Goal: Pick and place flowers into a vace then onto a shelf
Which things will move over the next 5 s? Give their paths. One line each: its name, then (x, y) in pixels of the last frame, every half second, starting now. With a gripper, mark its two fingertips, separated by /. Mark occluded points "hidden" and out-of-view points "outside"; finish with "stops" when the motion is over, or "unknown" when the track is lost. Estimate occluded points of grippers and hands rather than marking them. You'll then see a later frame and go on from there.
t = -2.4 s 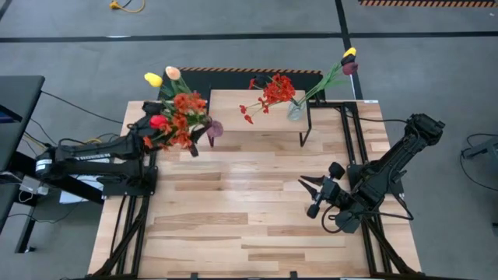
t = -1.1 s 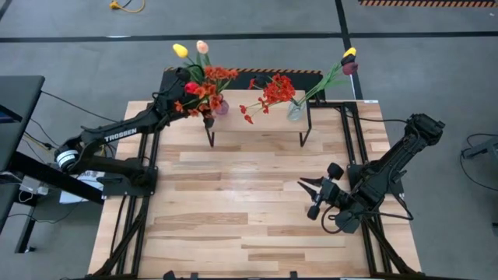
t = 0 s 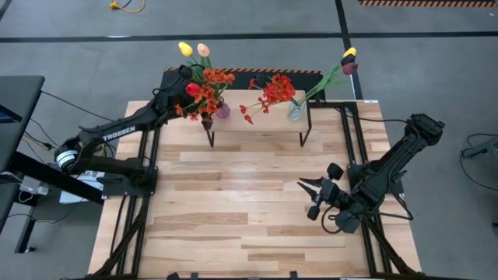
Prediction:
robot's left gripper: (218, 97)/(222, 105) (218, 98)/(221, 106) (215, 96)/(219, 104) (216, 97)/(220, 105) (214, 96)/(220, 108) (211, 98)/(217, 110) (204, 97)/(211, 110) (192, 106)/(199, 118) (196, 135)/(197, 147) (195, 145)/(195, 158) (197, 150)/(198, 163)
robot's right gripper: (298, 182)/(300, 179) (298, 183)/(299, 181) (298, 184)/(299, 181) (297, 185)/(299, 182) (297, 185)/(299, 182) (297, 185)/(298, 182) (297, 185)/(298, 182) (297, 185)/(298, 182) (297, 194)/(297, 191) (305, 182)/(304, 179) (304, 175)/(304, 172)

